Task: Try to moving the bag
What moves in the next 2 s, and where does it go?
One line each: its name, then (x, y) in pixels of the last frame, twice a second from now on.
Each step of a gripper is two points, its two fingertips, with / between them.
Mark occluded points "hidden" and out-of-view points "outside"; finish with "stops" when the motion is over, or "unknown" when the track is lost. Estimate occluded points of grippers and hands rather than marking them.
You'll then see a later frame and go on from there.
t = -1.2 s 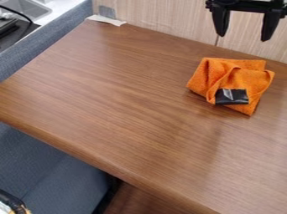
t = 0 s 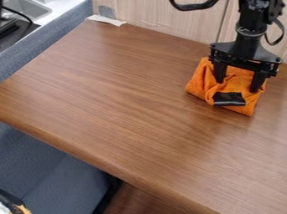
orange cloth with black tape: (228, 84) (201, 80) (174, 75) (129, 77) (119, 80)
black robot gripper: (220, 83)/(253, 92) (190, 78)/(223, 85) (160, 73)/(192, 78) (114, 75)/(146, 76) (102, 74)/(136, 74)

